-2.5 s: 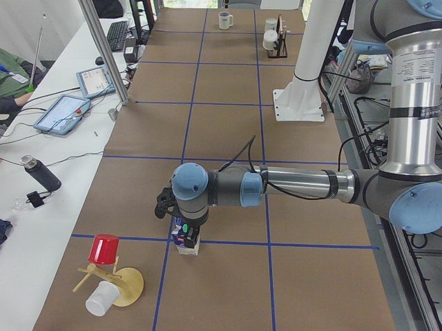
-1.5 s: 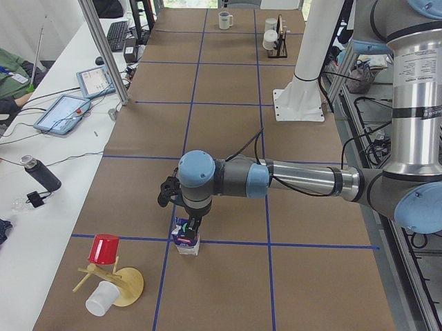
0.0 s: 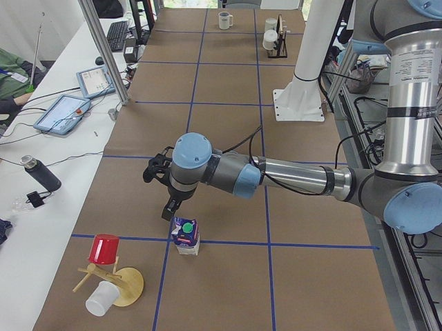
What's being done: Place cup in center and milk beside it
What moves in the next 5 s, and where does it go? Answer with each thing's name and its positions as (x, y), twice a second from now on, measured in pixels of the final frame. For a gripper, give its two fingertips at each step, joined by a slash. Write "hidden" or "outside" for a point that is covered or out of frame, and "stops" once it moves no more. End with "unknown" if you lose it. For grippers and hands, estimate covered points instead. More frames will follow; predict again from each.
white mug: (225, 21) (225, 21) (225, 21) (226, 21) (213, 26) (200, 32) (203, 51) (212, 73) (221, 89) (224, 95) (225, 96)
right gripper: outside outside (226, 21)/(226, 17) (226, 21)/(226, 17) (214, 26)/(214, 22) (201, 31)/(201, 27) (204, 50)/(204, 46) (212, 73)/(212, 68) (220, 90)/(220, 85) (219, 93)/(219, 88) (215, 91)/(216, 86)

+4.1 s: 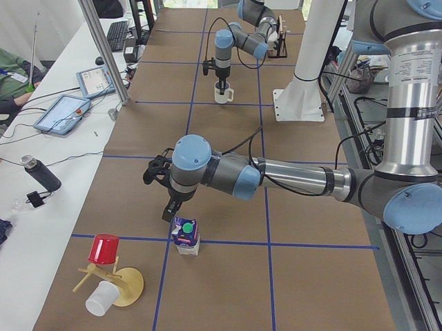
left gripper: (167, 221)/(173, 211) (167, 222)/(173, 211) (167, 222)/(173, 212) (167, 222)/(174, 212) (168, 222)/(174, 212) (171, 227)/(177, 217) (177, 237)/(182, 225) (181, 245)/(186, 233) (179, 245)/(184, 233) (177, 245)/(182, 233) (176, 245)/(180, 233)
right gripper: (222, 94)/(222, 90) (218, 93)/(218, 87) (214, 91)/(215, 85) (205, 73)/(206, 68) (190, 40)/(191, 36) outside outside outside outside outside outside

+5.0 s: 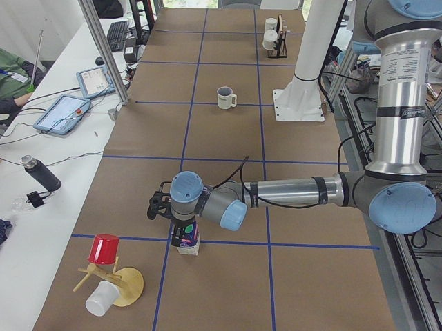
blue and white milk carton: (186, 237) (186, 237) (186, 237) (189, 219) (194, 185) (198, 150) (206, 131) (214, 116) (222, 101) stops
left gripper: (175, 246)/(180, 233) (177, 245)/(181, 233) (178, 244)/(182, 232) (182, 224)/(186, 212) (189, 185)/(192, 175) (196, 146)/(198, 138) (204, 124)/(205, 117) (213, 109)/(214, 102) (222, 93)/(222, 87) (221, 91)/(221, 84) (220, 88)/(220, 82)

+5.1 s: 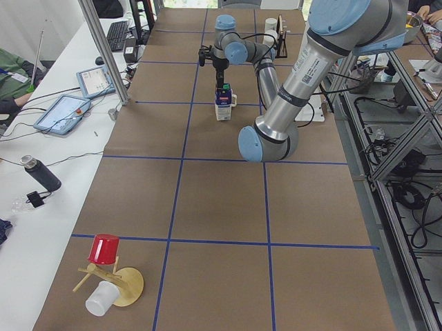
left gripper: (220, 88)/(220, 81) (209, 133)/(211, 126) (198, 179)/(201, 171) (187, 225)/(191, 217) (200, 249)/(203, 238) (204, 257)/(207, 246) stops

